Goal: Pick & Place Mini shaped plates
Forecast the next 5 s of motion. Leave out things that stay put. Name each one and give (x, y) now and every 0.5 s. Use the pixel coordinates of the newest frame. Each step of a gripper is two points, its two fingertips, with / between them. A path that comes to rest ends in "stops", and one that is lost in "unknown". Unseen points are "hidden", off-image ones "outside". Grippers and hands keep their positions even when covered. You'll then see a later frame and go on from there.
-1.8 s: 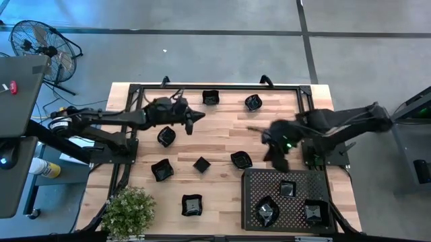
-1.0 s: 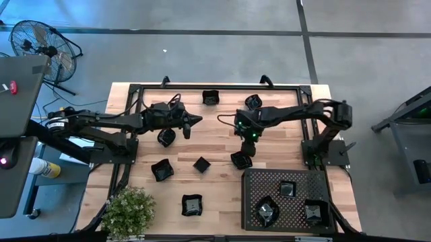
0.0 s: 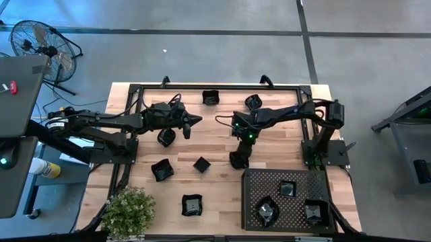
rounded black mini plate: (239, 160) (247, 171) (255, 183) (264, 200) (268, 210) stops
wavy square black mini plate: (162, 170) (162, 170) (162, 170) (162, 170) (162, 170) (162, 170) (162, 170) (162, 170) (162, 170) (166, 167) (181, 149)
robot's left gripper: (202, 118)/(202, 118) (199, 120)/(199, 120) (198, 120)/(198, 120) (198, 121)/(198, 121) (198, 121)/(198, 121) (197, 125)/(197, 125) (188, 133)/(188, 133) (170, 149)/(171, 150) (159, 154)/(162, 158) (161, 161)/(162, 163) (175, 150)/(175, 150)
robot's right gripper: (241, 152)/(241, 151) (243, 136)/(243, 136) (260, 170)/(260, 170) (278, 195)/(278, 195) (281, 203)/(281, 202) (277, 201)/(280, 200) (237, 161)/(237, 161) (225, 135)/(225, 135) (226, 133)/(226, 133) (226, 132)/(226, 132) (231, 126)/(231, 126)

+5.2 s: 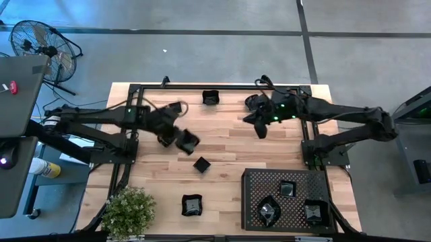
wavy square black mini plate: (188, 142) (215, 134) (227, 130) (230, 129) (250, 145) (281, 175) (306, 197) (315, 208) (315, 211) stops
robot's left gripper: (183, 134)/(183, 134) (215, 125)/(215, 125) (223, 121)/(223, 121) (221, 120)/(223, 121) (217, 104)/(218, 104) (215, 111)/(215, 111) (214, 103)/(214, 104) (213, 102)/(214, 102) (213, 101)/(213, 101) (207, 107)/(207, 107) (200, 111)/(200, 111)
robot's right gripper: (242, 121)/(242, 121) (242, 127)/(244, 124) (234, 126)/(236, 124) (237, 125)/(237, 125) (255, 121)/(255, 121) (283, 163)/(283, 163) (314, 191)/(314, 191) (322, 196)/(322, 196) (320, 200)/(320, 199) (323, 200)/(322, 196) (289, 160)/(289, 160)

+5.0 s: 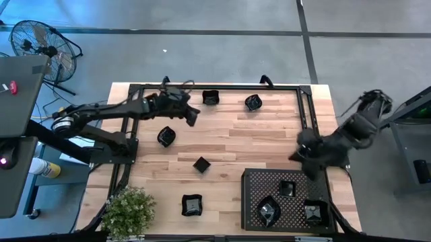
rounded black mini plate: (253, 103) (253, 103) (253, 103) (254, 103) (255, 104) (257, 101) (261, 114) (264, 152) (267, 190) (268, 209) (268, 209)
robot's left gripper: (200, 111)/(200, 111) (193, 105)/(193, 105) (194, 116)/(194, 116) (195, 120)/(195, 120) stops
robot's right gripper: (289, 160)/(289, 160) (263, 124)/(263, 124) (261, 110)/(262, 110) (261, 104)/(266, 106) (259, 107)/(260, 107) (260, 100)/(261, 100) (276, 110)/(276, 110) (271, 148)/(271, 148) (283, 197)/(283, 197) (281, 204)/(282, 204) (276, 210)/(279, 209)

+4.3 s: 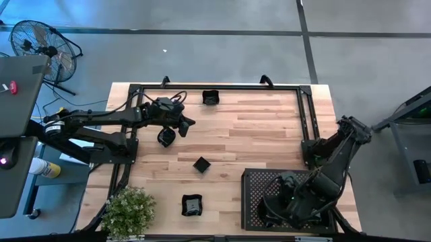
small square black mini plate: (201, 165) (201, 165) (201, 165) (201, 165) (201, 165) (201, 165) (202, 161) (208, 145) (220, 126) (226, 120) (229, 119)
robot's left gripper: (195, 122)/(195, 122) (195, 122)/(195, 122) (196, 125)/(196, 125) (193, 143)/(193, 143) (192, 149)/(192, 150) (200, 156)/(202, 158) (198, 159)/(199, 160) (203, 143)/(203, 143) (217, 117)/(217, 117) (221, 113)/(221, 113) (222, 113)/(223, 114)
robot's right gripper: (281, 204)/(282, 204) (280, 207)/(282, 206) (265, 196)/(265, 195) (241, 151)/(241, 151) (238, 132)/(238, 132) (239, 129)/(239, 129) (239, 129)/(239, 129) (243, 127)/(243, 127) (238, 129)/(239, 128) (232, 122)/(234, 121) (233, 119)/(233, 119)

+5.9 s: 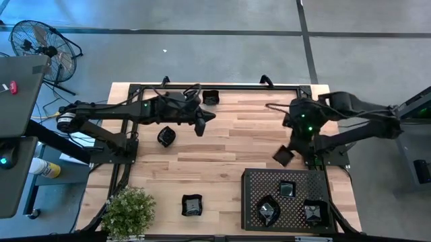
small square black mini plate: (284, 156) (292, 182) (289, 188) stops
robot's left gripper: (215, 115)/(215, 115) (213, 117)/(214, 117) (212, 118)/(212, 119) (211, 119)/(212, 119) (211, 119)/(212, 119) (211, 119)/(212, 119) (207, 120)/(207, 120) (193, 117)/(193, 117) (191, 104)/(191, 104) (196, 99)/(201, 99) (201, 102)/(205, 102)
robot's right gripper: (285, 151)/(285, 151) (290, 174)/(290, 174) (288, 181)/(288, 181) (288, 179)/(288, 179) (287, 181)/(287, 181) (290, 182)/(290, 181) (288, 178)/(288, 174) (266, 157)/(266, 156) (255, 133)/(255, 133) (252, 126)/(252, 126) (252, 124)/(252, 124)

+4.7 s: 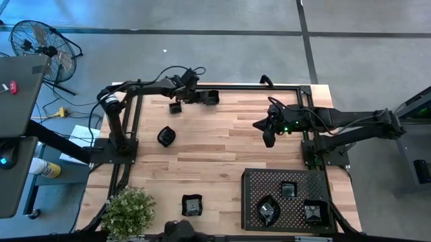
wavy square black mini plate: (211, 97) (211, 98) (213, 97) (219, 106) (227, 119) (231, 117) (232, 117) (246, 130) (261, 143) (276, 156) (296, 183)
robot's left gripper: (199, 101)/(203, 100) (202, 102)/(204, 102) (203, 98)/(203, 98) (211, 108)/(211, 108) (217, 122)/(217, 122) (222, 117)/(222, 117) (222, 117)/(222, 117) (217, 107)/(221, 112) (217, 108)/(218, 108) (216, 112)/(216, 112) (216, 112)/(216, 112)
robot's right gripper: (252, 125)/(252, 125) (252, 124)/(252, 124) (252, 124)/(252, 124) (250, 122)/(251, 122) (247, 115)/(249, 113) (238, 112)/(240, 109) (238, 112)/(238, 111) (247, 107)/(247, 107) (270, 112)/(270, 112) (279, 151)/(279, 151) (300, 180)/(300, 180)

